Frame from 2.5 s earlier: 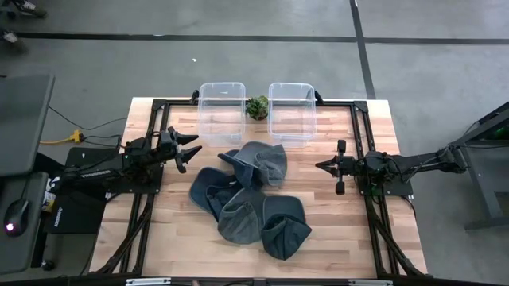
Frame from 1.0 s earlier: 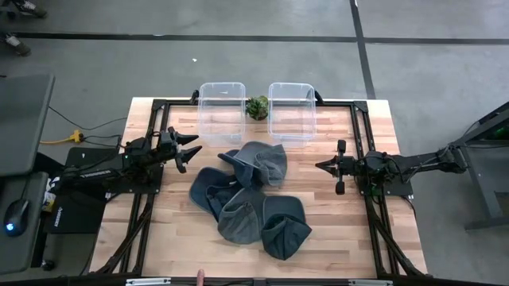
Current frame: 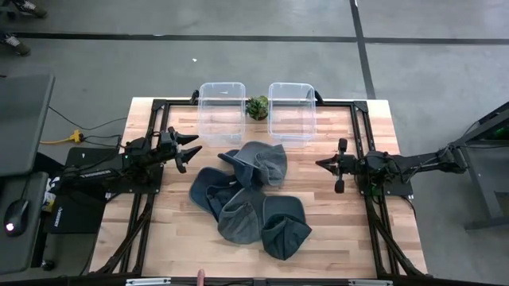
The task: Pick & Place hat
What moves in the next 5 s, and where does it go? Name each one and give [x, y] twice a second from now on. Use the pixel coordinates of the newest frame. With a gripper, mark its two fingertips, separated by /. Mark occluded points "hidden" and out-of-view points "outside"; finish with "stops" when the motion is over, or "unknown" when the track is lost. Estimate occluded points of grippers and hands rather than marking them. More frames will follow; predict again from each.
robot's right gripper: [316, 163]/[316, 162] [316, 163]/[316, 163] [315, 164]/[317, 155] [312, 167]/[313, 154] [300, 171]/[302, 158] [278, 181]/[280, 169] [268, 179]/[272, 169] [265, 175]/[269, 166] [259, 178]/[263, 170] stops

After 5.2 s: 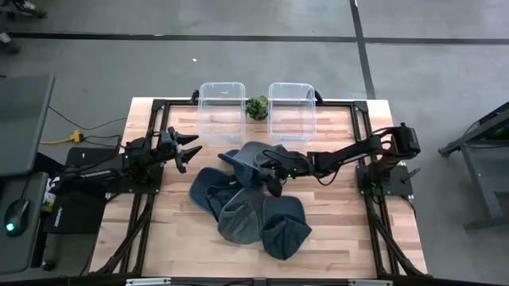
grey baseball cap: [263, 164] [262, 163] [262, 163] [262, 161] [267, 162] [270, 160] [274, 158] stops
robot's right gripper: [257, 178]/[260, 168] [255, 177]/[258, 169] [256, 175]/[256, 174] [261, 167]/[262, 167] [270, 165]/[270, 164] [273, 164]/[273, 164] [280, 165]/[280, 165] [283, 159]/[283, 159] [283, 160]/[283, 159] stops

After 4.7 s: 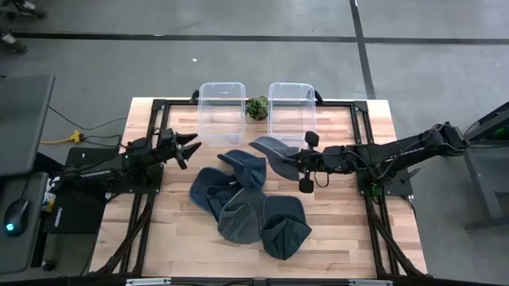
grey baseball cap: [278, 156] [274, 160] [271, 163] [269, 159] [269, 159] [269, 159] [270, 155] [271, 146] [265, 134] [269, 145] [279, 157]
robot's left gripper: [198, 136]/[201, 144] [203, 145]/[203, 156] [216, 143]/[216, 155] [242, 141]/[242, 154] [256, 145]/[254, 155] [254, 156]/[254, 156] [254, 154]/[254, 155] [256, 148]/[256, 148] [252, 144]/[252, 144] [252, 151]/[252, 151] [263, 162]/[263, 163]
robot's right gripper: [283, 160]/[283, 160] [280, 167]/[280, 166] [278, 162]/[278, 161] [278, 159]/[278, 158] [278, 158]/[278, 158] [278, 158]/[278, 156] [285, 160]/[284, 145] [304, 152]/[303, 137] [306, 157]/[305, 142] [306, 155]/[306, 140] [307, 147]/[310, 133]

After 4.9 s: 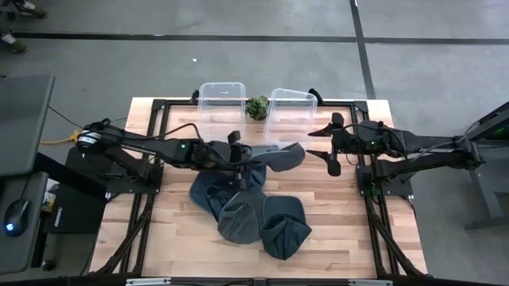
grey baseball cap: [278, 156] [284, 161] [282, 163] [287, 167] [282, 158] [264, 137] [234, 114] [220, 103] [220, 110] [221, 116] [221, 120]
robot's left gripper: [261, 161]/[261, 161] [266, 164]/[266, 165] [266, 168]/[266, 168] [267, 171]/[267, 171] [263, 162]/[263, 162] [257, 153]/[257, 153] [230, 127]/[230, 127] [222, 116]/[222, 117] [213, 111]/[213, 111] [215, 116]/[215, 116] [219, 119]/[219, 119]
robot's right gripper: [306, 150]/[308, 135] [307, 141]/[313, 129] [303, 148]/[309, 137] [304, 150]/[310, 138] [304, 148]/[310, 136] [311, 138]/[317, 127] [316, 135]/[322, 124] stops

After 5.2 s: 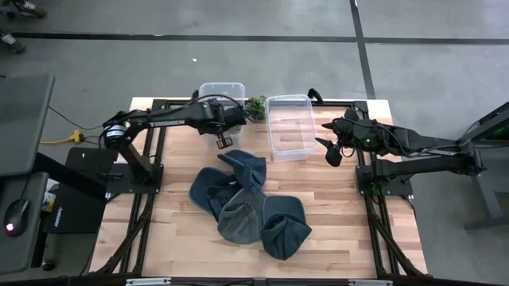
robot's left gripper: [221, 123]/[221, 123] [221, 125]/[223, 131] [219, 119]/[224, 131] [220, 110]/[226, 123] [227, 126]/[232, 139] [229, 155]/[234, 170] [222, 183]/[229, 197] [220, 195]/[227, 207] [216, 204]/[223, 215] [215, 207]/[220, 219] [221, 204]/[226, 217]

